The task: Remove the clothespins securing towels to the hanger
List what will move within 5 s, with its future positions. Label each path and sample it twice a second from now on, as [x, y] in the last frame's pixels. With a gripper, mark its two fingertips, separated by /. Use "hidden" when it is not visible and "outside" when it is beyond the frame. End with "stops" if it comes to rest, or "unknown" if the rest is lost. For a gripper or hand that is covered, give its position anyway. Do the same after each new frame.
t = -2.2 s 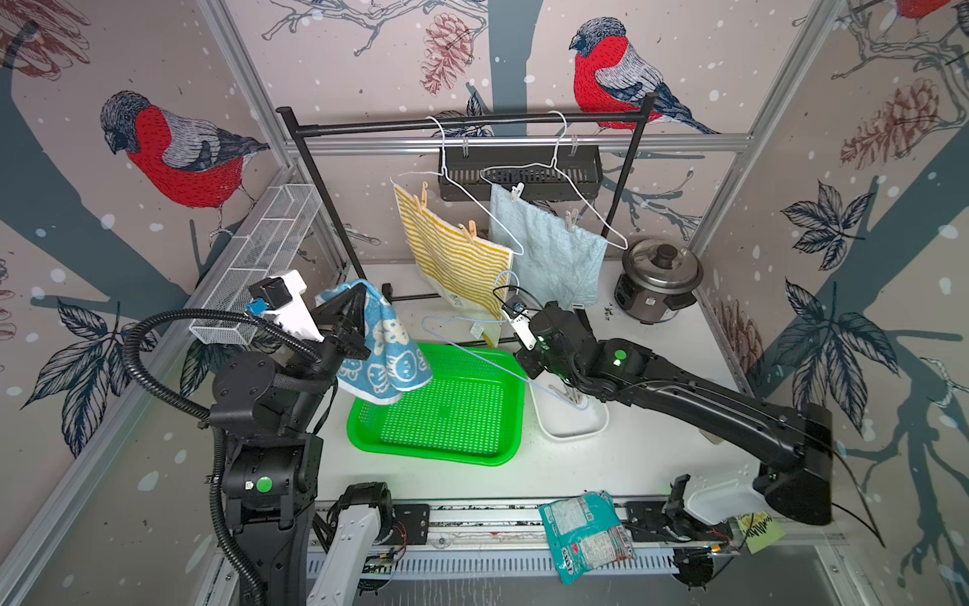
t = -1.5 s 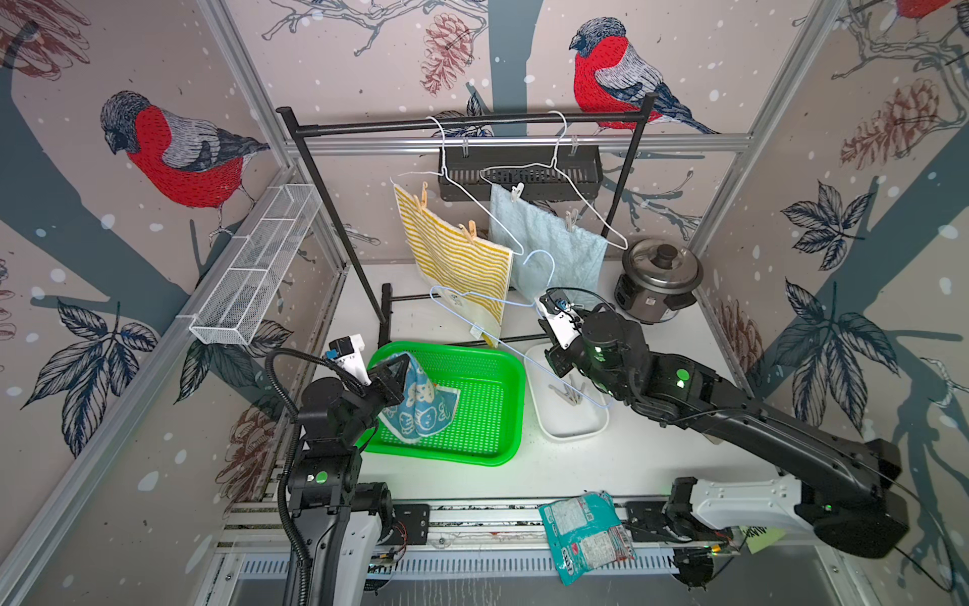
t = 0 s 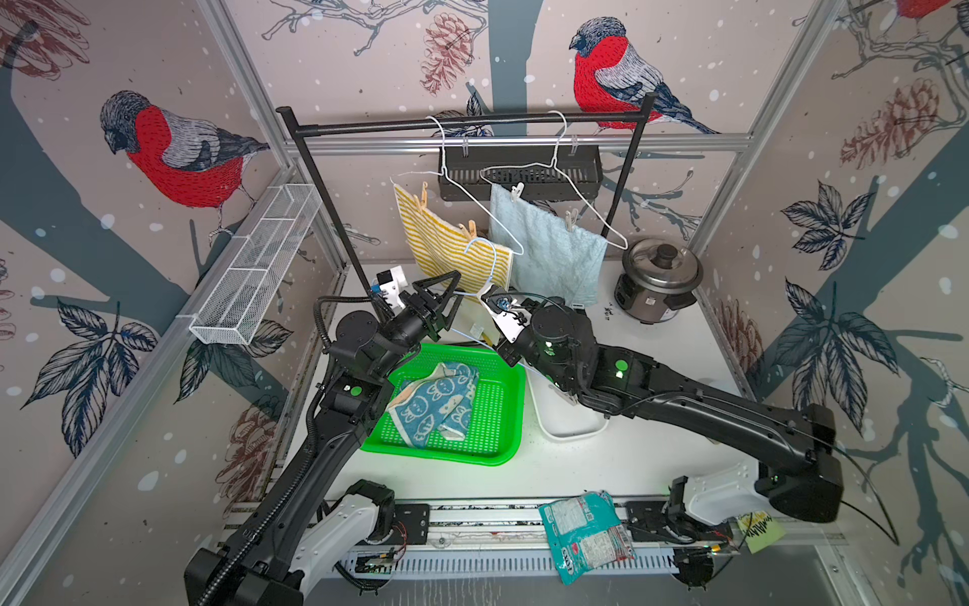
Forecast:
light blue wire hanger: [478, 300] [480, 305] [479, 306] [468, 300] [443, 252] [412, 206] [403, 174] [405, 166] [406, 172] [415, 191] [423, 197]
robot's left gripper: [462, 288]/[458, 274] [454, 279]/[454, 277] [454, 280]/[453, 279] [447, 282]/[445, 272] [327, 308]/[357, 295] [288, 340]/[334, 320] [295, 341]/[344, 321] [297, 340]/[347, 320] [301, 337]/[351, 317] [313, 329]/[362, 311] [320, 320]/[369, 304]
robot's right gripper: [489, 309]/[490, 307] [505, 319]/[529, 291] [512, 351]/[528, 322] [508, 334]/[509, 332] [481, 293]/[482, 291] [454, 254]/[455, 253] [438, 227]/[439, 225] [438, 213]/[439, 212] [429, 225]/[432, 223] [430, 252]/[466, 224] [476, 259]/[522, 229]

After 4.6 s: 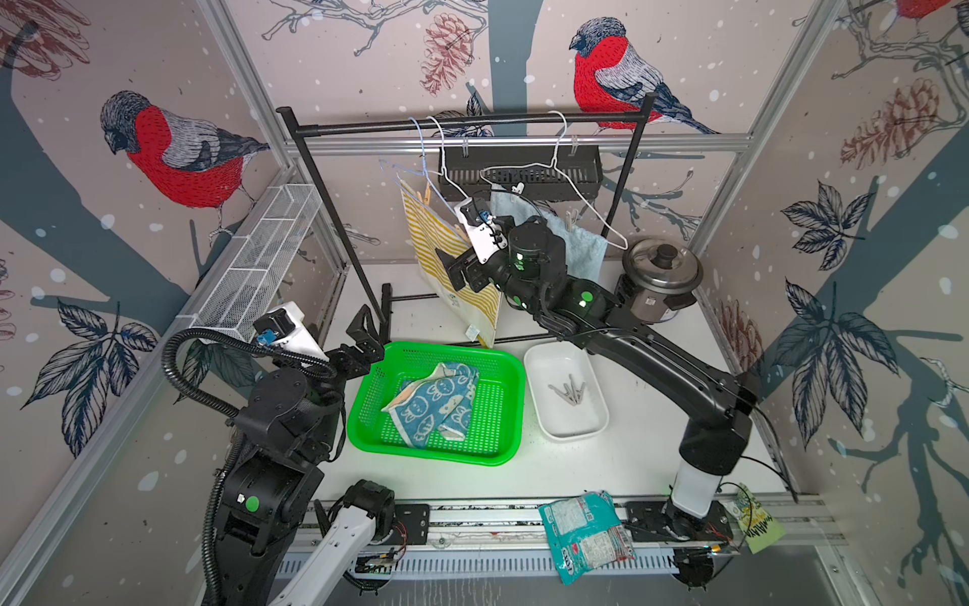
white wire hanger: [453, 194] [453, 194] [453, 194] [453, 194] [453, 194] [454, 189] [469, 184] [481, 176] [501, 171] [540, 180] [553, 216]
yellow striped towel: [453, 262] [453, 262] [454, 262] [455, 262] [456, 262] [454, 256] [474, 251] [483, 248] [498, 247] [532, 257] [541, 297]
orange clothespin: hidden [469, 230] [470, 230] [470, 229] [471, 228] [472, 224] [488, 213] [498, 210] [516, 212] [556, 231] [578, 271]
orange clothespin: [425, 194] [424, 195] [424, 195] [424, 195] [424, 195] [429, 189] [452, 180] [458, 172] [473, 170] [506, 183] [507, 221]
robot's left gripper: [317, 323]/[366, 307] [323, 318]/[371, 303] [337, 319]/[382, 305] [339, 320]/[384, 305] [337, 322]/[382, 307] [332, 324]/[378, 308] [330, 324]/[375, 307] [330, 324]/[376, 307] [330, 324]/[375, 307] [333, 321]/[377, 305] [332, 307]/[375, 294]
robot's right gripper: [439, 250]/[481, 220] [494, 257]/[540, 230] [511, 238]/[549, 216] [488, 230]/[516, 210] [484, 221]/[501, 209] [483, 218]/[484, 217] [499, 204]/[501, 203] [510, 190]/[511, 189] [530, 206]/[532, 205] [579, 221]/[581, 220] [639, 256]/[641, 255]

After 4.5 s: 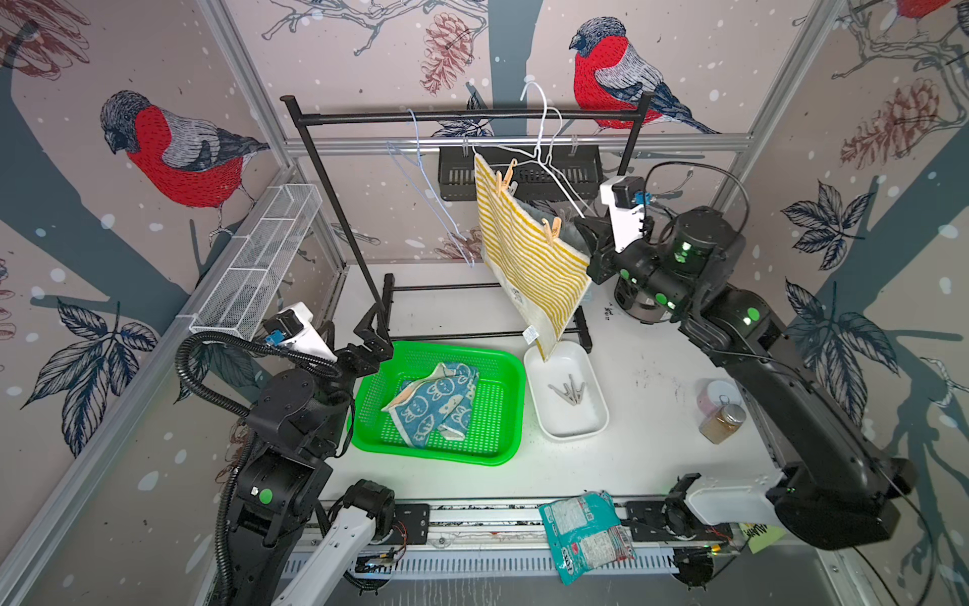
white wire hanger: [539, 177] [552, 214] [565, 250] [497, 256] [439, 265] [425, 291] [436, 296] [441, 299] [439, 308] [434, 315] [428, 320]
yellow striped towel: [531, 255] [540, 294] [549, 334] [494, 351] [453, 349] [444, 370] [445, 378] [449, 380] [453, 388] stops
orange clothespin: [554, 229] [577, 268] [600, 307] [541, 306] [491, 309] [466, 326] [472, 329] [479, 329] [481, 335] stops
orange clothespin: [506, 180] [507, 218] [508, 256] [445, 270] [397, 280] [386, 300] [399, 303] [405, 304] hidden hidden hidden
robot's left gripper: [333, 321]/[377, 305] [332, 308]/[375, 294] [334, 292]/[374, 280] [317, 301]/[356, 288] [300, 306]/[343, 292] [305, 302]/[348, 291] [366, 294]/[395, 285] [363, 299]/[407, 313] [376, 299]/[410, 326] [406, 296]/[416, 308] [415, 299]/[415, 301]
robot's right gripper: [575, 221]/[577, 220] [637, 253]/[638, 251] [646, 298]/[647, 296] [569, 287]/[570, 285] [510, 287]/[510, 285] [481, 306]/[482, 305] [488, 318]/[489, 317] [498, 314]/[499, 312] [497, 322]/[498, 320] stops

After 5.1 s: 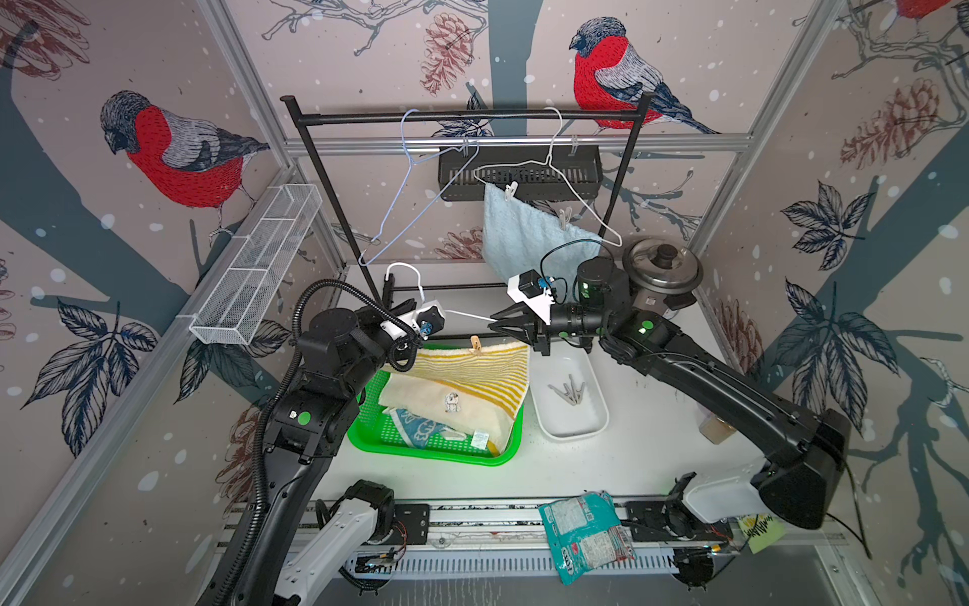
white wire hanger: [427, 317] [431, 321] [436, 324] [439, 327] stops
robot's left gripper: [413, 300]/[414, 302] [411, 306]/[412, 308] [413, 308]/[414, 310] [413, 309]/[414, 310] [414, 308]/[414, 310] [414, 308]/[414, 310] [414, 309]/[414, 310] [415, 310]/[416, 311] [418, 314]/[419, 315] stops
robot's right gripper: [491, 326]/[492, 318] [490, 365]/[497, 324] [475, 369]/[486, 329] [464, 362]/[476, 322] [467, 359]/[475, 328] [467, 350]/[471, 333] [466, 343]/[468, 335] [469, 334]/[471, 327] [505, 337]/[509, 330] [560, 354]/[565, 349] [571, 386]/[576, 384]

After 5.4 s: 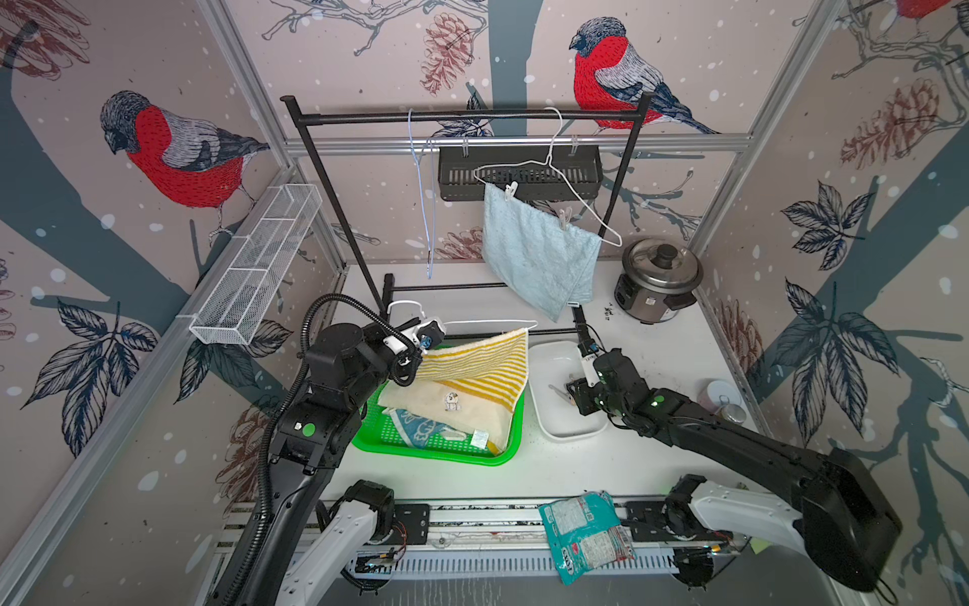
white wire hanger: [441, 332] [442, 330] [443, 338] [443, 345] [444, 352] [444, 356] [444, 358] [449, 351] [454, 345] [461, 357] [458, 371]
robot's left gripper: [417, 319]/[418, 320] [420, 317]/[421, 318] [418, 326]/[419, 328] [419, 332]/[419, 333] [426, 339]/[427, 340] [429, 343]/[430, 344] [432, 343]/[433, 344] [434, 339]/[434, 340] [420, 328]/[438, 355] [375, 337]/[414, 351] [361, 310]/[398, 304]
robot's right gripper: [567, 387]/[579, 383] [567, 367]/[594, 357] [578, 331]/[609, 315] [561, 331]/[592, 294] [530, 328]/[556, 284] [489, 345]/[505, 299] [473, 365]/[479, 326] [469, 353]/[469, 349] [473, 344]/[473, 343] [485, 346]/[485, 345] [492, 363]/[492, 362]

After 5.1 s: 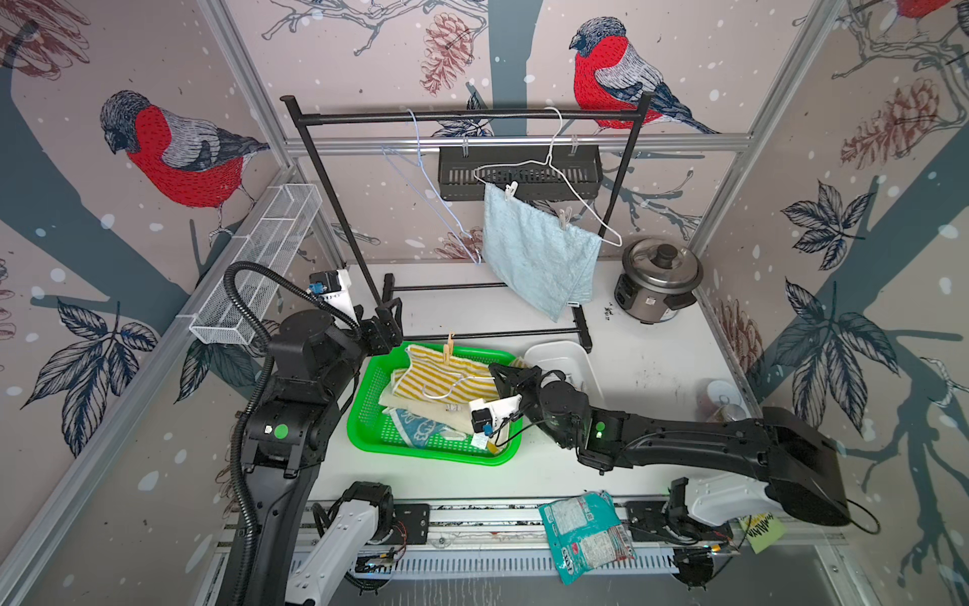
white wire hanger: [457, 374] [466, 381] [475, 388] [481, 394] [480, 393] [479, 391] [478, 389] [484, 397] [481, 398] stops
orange clothespin: [448, 350] [451, 356] [454, 363] [455, 368] [453, 372] [452, 373] [451, 374] [450, 378] [447, 374] [443, 385] [440, 396]
robot's left gripper: [365, 307]/[401, 301] [409, 313]/[437, 323] [439, 323]/[454, 336] [453, 349]/[463, 355] [449, 351]/[461, 359] [455, 354]/[462, 359] [456, 355]/[459, 357] [456, 357]/[457, 358] [453, 355]/[454, 356] [451, 353]/[453, 354] [434, 338]/[455, 350]
robot's right gripper: [492, 366]/[492, 365] [508, 369]/[509, 368] [516, 375]/[516, 374] [517, 375]/[517, 374] [515, 375]/[515, 375] [513, 376]/[513, 375] [512, 375]/[512, 374] [512, 379]/[515, 369] [523, 400]/[531, 373] [517, 397]/[517, 395] [520, 398]/[520, 397]

